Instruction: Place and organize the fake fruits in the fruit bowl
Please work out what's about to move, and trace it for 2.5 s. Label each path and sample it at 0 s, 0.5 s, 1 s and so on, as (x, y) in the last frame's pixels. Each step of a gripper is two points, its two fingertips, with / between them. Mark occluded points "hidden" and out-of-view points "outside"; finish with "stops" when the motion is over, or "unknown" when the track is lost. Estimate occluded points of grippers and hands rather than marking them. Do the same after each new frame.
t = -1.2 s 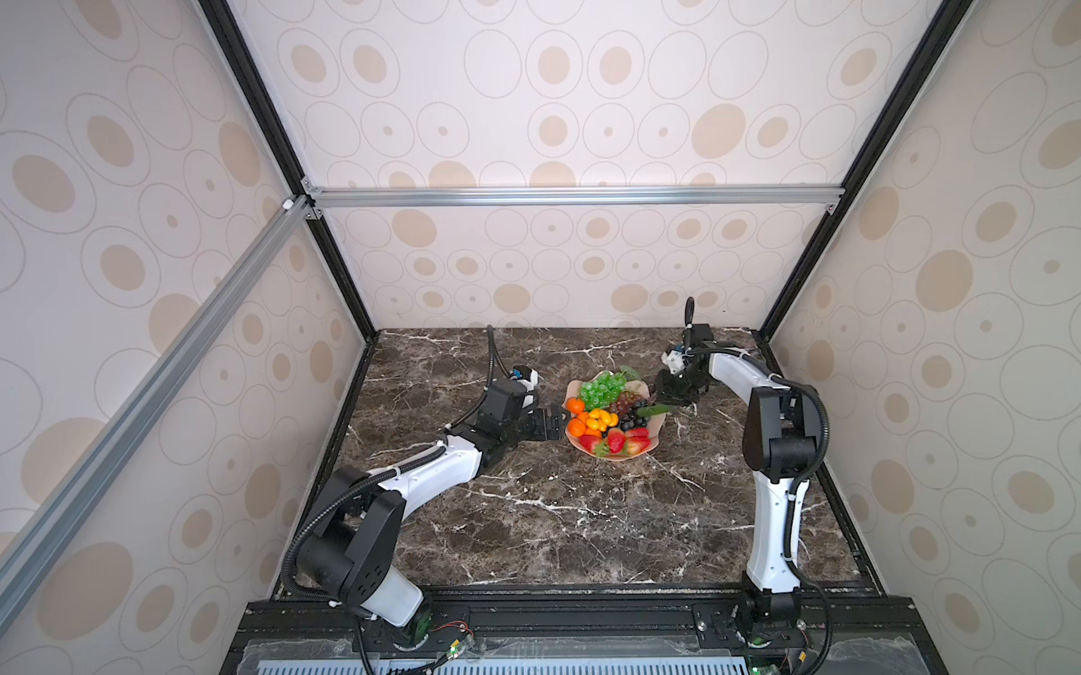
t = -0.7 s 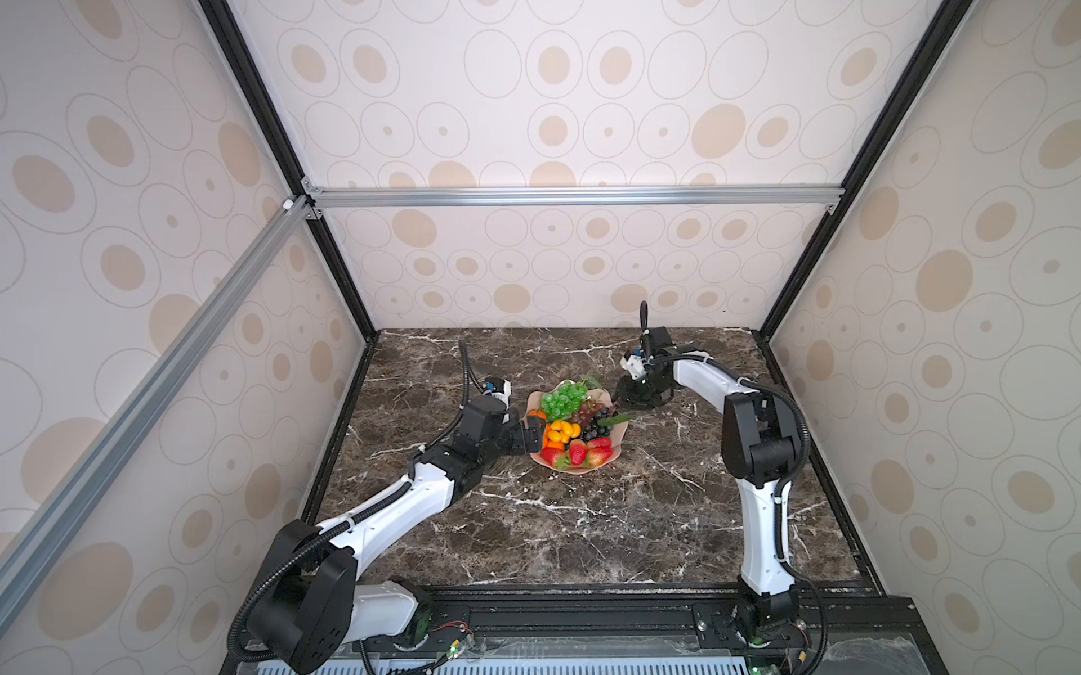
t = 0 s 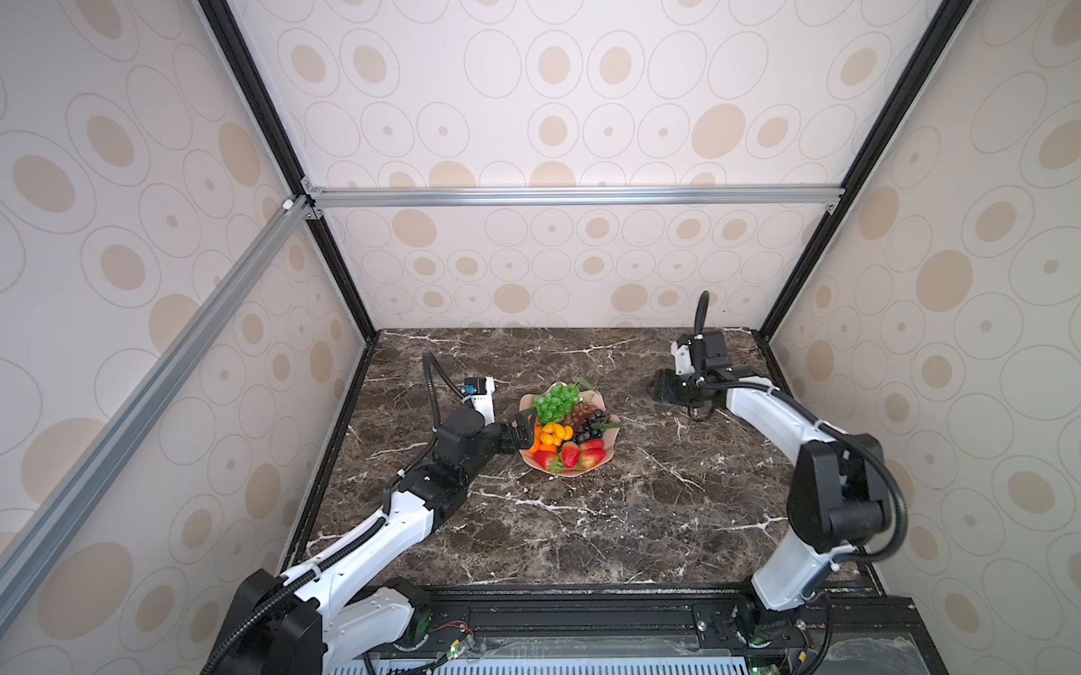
robot's left gripper: (493, 410)/(533, 410) (440, 413)/(486, 407) (402, 430)/(449, 418) (391, 441)/(436, 430) (393, 435)/(437, 426) (395, 427)/(439, 419)
robot's right gripper: (646, 387)/(667, 392) (677, 395)/(717, 404) (712, 413)/(755, 423) (695, 418)/(736, 422) stops

